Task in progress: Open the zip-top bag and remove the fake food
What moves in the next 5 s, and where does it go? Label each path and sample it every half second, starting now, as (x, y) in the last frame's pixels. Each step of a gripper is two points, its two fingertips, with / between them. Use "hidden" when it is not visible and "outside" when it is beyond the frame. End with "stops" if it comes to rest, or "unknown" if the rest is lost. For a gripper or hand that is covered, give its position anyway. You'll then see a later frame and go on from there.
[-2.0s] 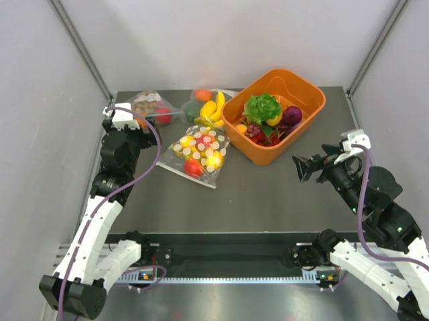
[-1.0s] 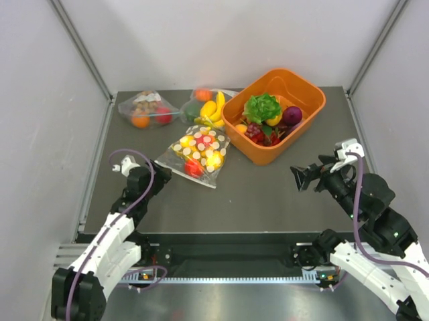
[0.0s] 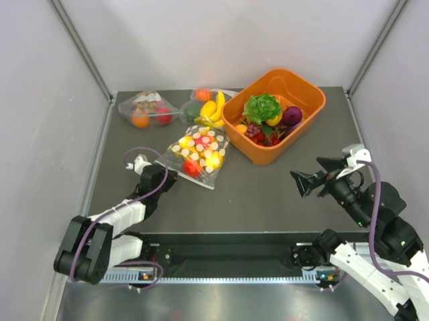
polka-dot zip-top bag: (195, 156) (197, 155) (196, 156) (187, 163) (197, 174) (199, 176) (199, 176) (200, 177) (204, 177) (203, 181) (204, 184)
red toy tomato: (192, 168) (194, 167) (194, 166) (192, 164) (200, 178) (202, 179) (202, 181) (202, 181) hidden (202, 188) (204, 192)
robot's left gripper: (172, 176)/(176, 172) (175, 167)/(178, 165) (177, 162)/(177, 162) (176, 154)/(176, 154) (184, 163)/(184, 163) (192, 169)/(192, 169) (192, 171)/(192, 171) (189, 168)/(189, 168) (196, 170)/(196, 170) (195, 169)/(199, 170) (176, 165)/(192, 174)
robot's right gripper: (291, 169)/(316, 157) (286, 175)/(308, 161) (284, 178)/(305, 163) (267, 182)/(286, 168) (219, 196)/(235, 177) (188, 185)/(209, 168) (186, 183)/(209, 167) (191, 195)/(214, 179) (190, 190)/(207, 179) (199, 180)/(199, 180) (203, 181)/(203, 181)

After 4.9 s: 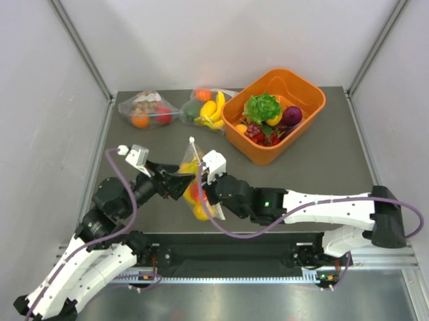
polka-dot zip-top bag: (200, 184) (230, 185) (237, 213) (234, 215) (228, 210) (227, 216) stops
red toy tomato: (200, 192) (232, 195) (240, 223) (239, 223) (235, 216) (233, 226) (233, 227) (235, 225) stops
robot's left gripper: (179, 166)/(195, 174) (189, 164)/(202, 178) (215, 169)/(221, 187) (220, 185)/(220, 185) (225, 181)/(225, 181) (225, 190)/(225, 190) (224, 189)/(224, 189) (224, 188)/(224, 188) (223, 185)/(223, 185) stops
robot's right gripper: (201, 181)/(201, 181) (235, 182)/(236, 182) (243, 212)/(243, 212) (239, 208)/(240, 204) (235, 196)/(244, 175) (224, 180)/(232, 162) (221, 181)/(228, 167) (222, 178)/(223, 174) (221, 179)/(224, 173) (219, 182)/(225, 171) (219, 180)/(222, 174)

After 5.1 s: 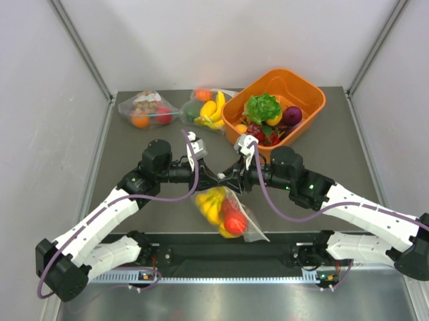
polka-dot zip-top bag: (227, 213) (227, 213) (228, 215) (228, 215) (228, 215) (228, 215) (228, 214) (227, 212) (226, 210) (223, 203) (215, 190)
red toy tomato: (235, 223) (235, 223) (236, 225) (236, 225) (236, 225) (236, 225) (236, 225) (235, 223) (235, 221) (233, 213) (225, 201)
robot's left gripper: (223, 183)/(223, 183) (223, 184)/(223, 184) (224, 186)/(224, 186) (223, 187)/(223, 187) (223, 187)/(223, 187) (223, 187)/(223, 187) (223, 187)/(223, 187) (223, 183)/(223, 183) (220, 179)/(220, 179) (213, 170)/(213, 170) (198, 159)/(198, 159)
robot's right gripper: (219, 180)/(222, 173) (220, 179)/(225, 169) (222, 170)/(229, 159) (220, 176)/(227, 164) (222, 175)/(228, 164) (219, 179)/(225, 167) (219, 178)/(224, 170) (221, 177)/(222, 176) (225, 181)/(225, 180) (232, 187)/(233, 186) (244, 196)/(244, 195)

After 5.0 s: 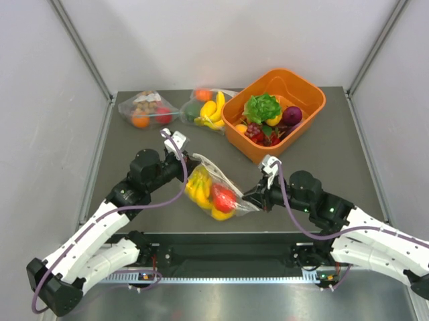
polka-dot zip-top bag: (215, 190) (214, 186) (217, 188) (223, 198) (224, 199) (224, 199) (224, 199) (225, 199) (223, 198) (220, 198) (219, 198)
red toy tomato: (225, 201) (225, 195) (228, 195) (233, 206) (233, 207) (233, 207) (235, 207) (236, 205) (236, 204) (235, 204) (233, 207)
robot's left gripper: (199, 160)/(199, 160) (191, 156)/(191, 156) (202, 164)/(202, 164) (212, 177)/(212, 177) (213, 178)/(213, 178) stops
robot's right gripper: (243, 196)/(243, 195) (251, 199)/(251, 198) (247, 193)/(258, 178) (225, 188)/(228, 181) (222, 191)/(226, 185) (222, 194)/(225, 188) (224, 190)/(228, 185) (229, 186)/(234, 181) (229, 186)/(233, 181) (229, 189)/(234, 185) (231, 197)/(235, 193)

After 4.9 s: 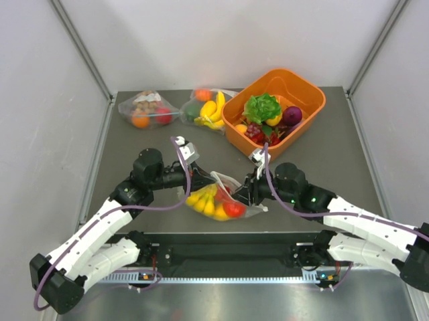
polka-dot zip-top bag: (219, 198) (219, 200) (220, 202) (216, 202) (214, 202) (212, 202) (211, 202) (210, 203) (211, 201) (212, 198) (213, 197)
red toy tomato: (234, 207) (231, 209) (228, 212) (223, 209) (220, 205) (219, 203) (219, 202) (219, 202) (231, 192) (251, 178) (272, 142)
robot's right gripper: (231, 196)/(235, 192) (225, 206)/(230, 201) (219, 208)/(229, 197) (217, 218)/(235, 203) (220, 214)/(238, 203) (213, 212)/(231, 199) (208, 207)/(224, 193) (207, 206)/(220, 195) (221, 203)/(234, 192) (243, 201)/(257, 192) (266, 145)/(283, 141)

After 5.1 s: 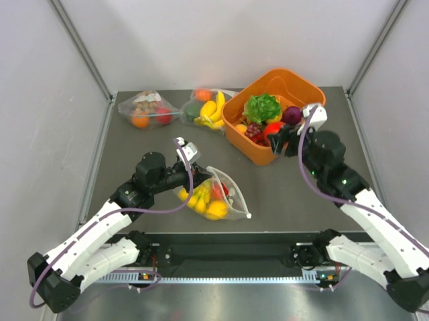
red toy tomato: (275, 133) (279, 132) (284, 129) (285, 126) stops
robot's left gripper: (211, 174)/(211, 174) (211, 175)/(211, 175) (211, 175)/(211, 175) (211, 175)/(211, 175) (211, 175)/(211, 175) (211, 175)/(211, 175) (212, 176)/(212, 176) (213, 177)/(213, 177) (215, 180)/(215, 180) (215, 182)/(215, 182) (217, 185)/(217, 185)
robot's right gripper: (269, 135)/(287, 132) (270, 127)/(286, 126) (267, 124)/(289, 121) (274, 136)/(296, 130) (235, 195)/(245, 184) (227, 195)/(233, 188) (226, 193)/(232, 188) (215, 201)/(222, 195) (204, 202)/(211, 194) (203, 194)/(212, 186) (201, 192)/(204, 189)

